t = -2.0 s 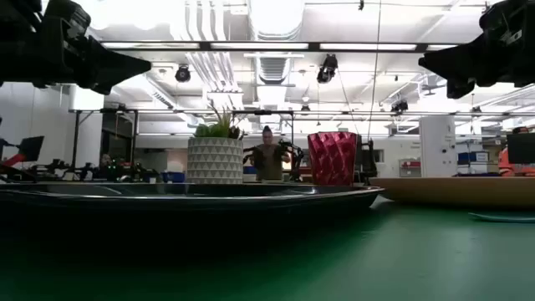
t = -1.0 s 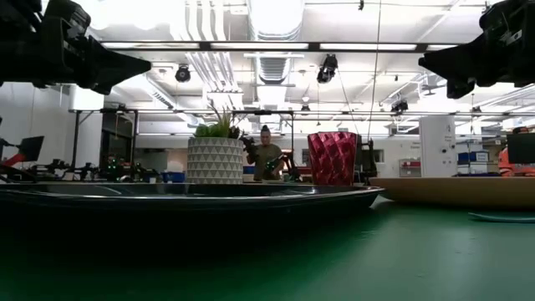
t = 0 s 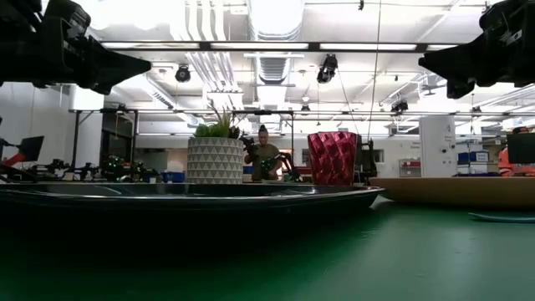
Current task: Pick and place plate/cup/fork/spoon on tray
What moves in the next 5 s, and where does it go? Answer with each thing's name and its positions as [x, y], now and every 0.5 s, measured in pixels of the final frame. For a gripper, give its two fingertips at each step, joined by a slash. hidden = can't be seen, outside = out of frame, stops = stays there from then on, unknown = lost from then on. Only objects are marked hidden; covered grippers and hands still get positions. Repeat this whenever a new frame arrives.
red textured cup: [333, 161] [333, 161] [333, 161] [333, 161] [333, 161] [333, 161] [333, 161] [333, 161] [329, 156] [273, 133] [219, 143]
robot's left gripper: [146, 70]/[146, 70] [146, 69]/[146, 69] [139, 22]/[139, 22] outside outside outside outside stops
robot's right gripper: [422, 69]/[420, 70] [424, 50]/[422, 53] [414, 52]/[413, 56] [375, 46]/[375, 50] [343, 77]/[345, 80] [310, 99]/[313, 101] [306, 119]/[315, 121] [307, 140]/[316, 142] [316, 137]/[316, 137] [266, 101]/[266, 101] [210, 116]/[211, 116]

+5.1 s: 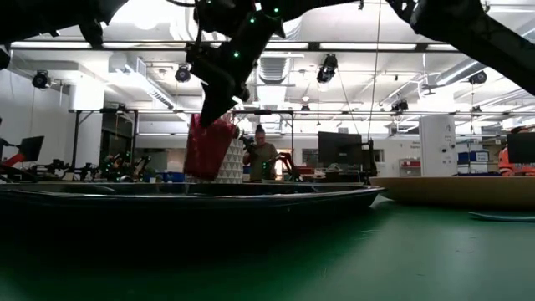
red textured cup: [209, 147] [194, 150] [192, 156] [190, 162] [190, 163] [188, 163] [181, 164] stops
robot's right gripper: [210, 121]/[210, 121] [199, 123]/[199, 123] [197, 134]/[197, 134] [189, 124]/[192, 125] [211, 87]/[213, 90] [213, 146]/[213, 146] [205, 145]/[205, 145] [229, 89]/[229, 89] [327, 99]/[327, 99] [356, 132]/[357, 132] [354, 142]/[357, 143]

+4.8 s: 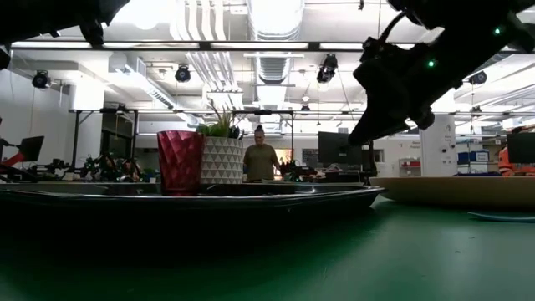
tan wooden plate: [470, 192] [470, 192] [470, 192] [468, 191] [440, 186] [414, 171] [361, 157] [314, 151] [291, 148] [265, 159] [236, 176]
robot's right gripper: [348, 139]/[349, 139] [360, 152]/[374, 159] [364, 177]/[377, 181] [368, 179]/[372, 181] [370, 178]/[370, 178] [351, 138]/[351, 139] [314, 109]/[314, 109] [264, 114]/[265, 114] [245, 112]/[245, 112] [221, 121]/[221, 121] [189, 161]/[189, 161]

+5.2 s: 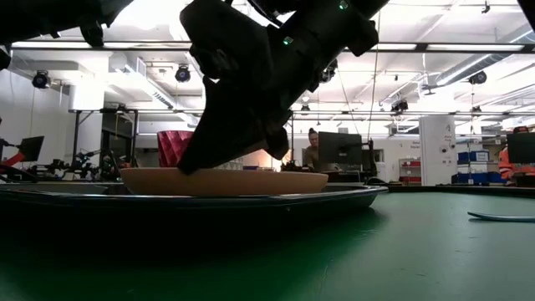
tan wooden plate: [224, 184] [225, 185] [224, 185] [224, 185] [224, 185] [231, 185] [243, 184] [250, 184] stops
robot's left gripper: outside outside [158, 3]/[158, 3] [165, 88]/[165, 88] [116, 162]/[116, 162] [152, 176]/[152, 176] [142, 136]/[142, 136] outside outside outside outside
robot's right gripper: [183, 161]/[183, 161] [187, 166]/[193, 170] [265, 130]/[270, 133] [333, 115]/[332, 114] [350, 23]/[349, 24] [385, 15]/[384, 16] [385, 17]/[384, 18] [384, 18]/[383, 19] outside stops

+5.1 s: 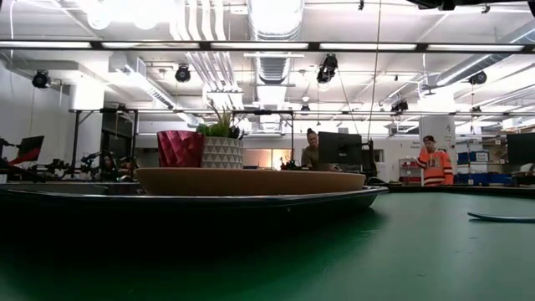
red-handled metal fork: hidden hidden hidden hidden hidden [278, 26] [303, 38] hidden hidden [472, 221] [465, 224]
robot's left gripper: outside outside outside outside outside outside outside outside outside outside [261, 16]/[261, 8]
robot's right gripper: outside outside outside outside outside outside outside outside outside outside [346, 29]/[345, 29]

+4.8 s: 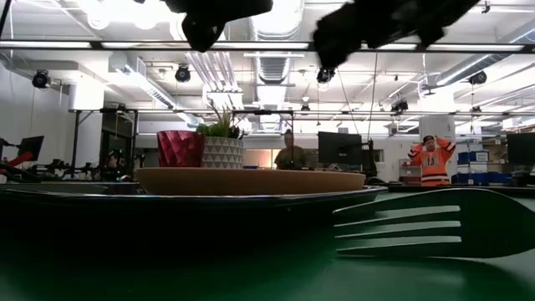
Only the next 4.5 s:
red-handled metal fork: [465, 224] [465, 224] [465, 224] [465, 224] [465, 224] [467, 222] [463, 209] [389, 176] [422, 213] [435, 225]
robot's left gripper: [267, 4]/outside [260, 7]/[258, 2] outside outside outside outside outside outside outside [218, 14]/[215, 5]
robot's right gripper: [316, 18]/[315, 19] [379, 18]/[379, 19] [448, 32]/[448, 33] outside outside outside outside [338, 34]/[338, 34] [289, 31]/[289, 31] [326, 38]/[326, 39]

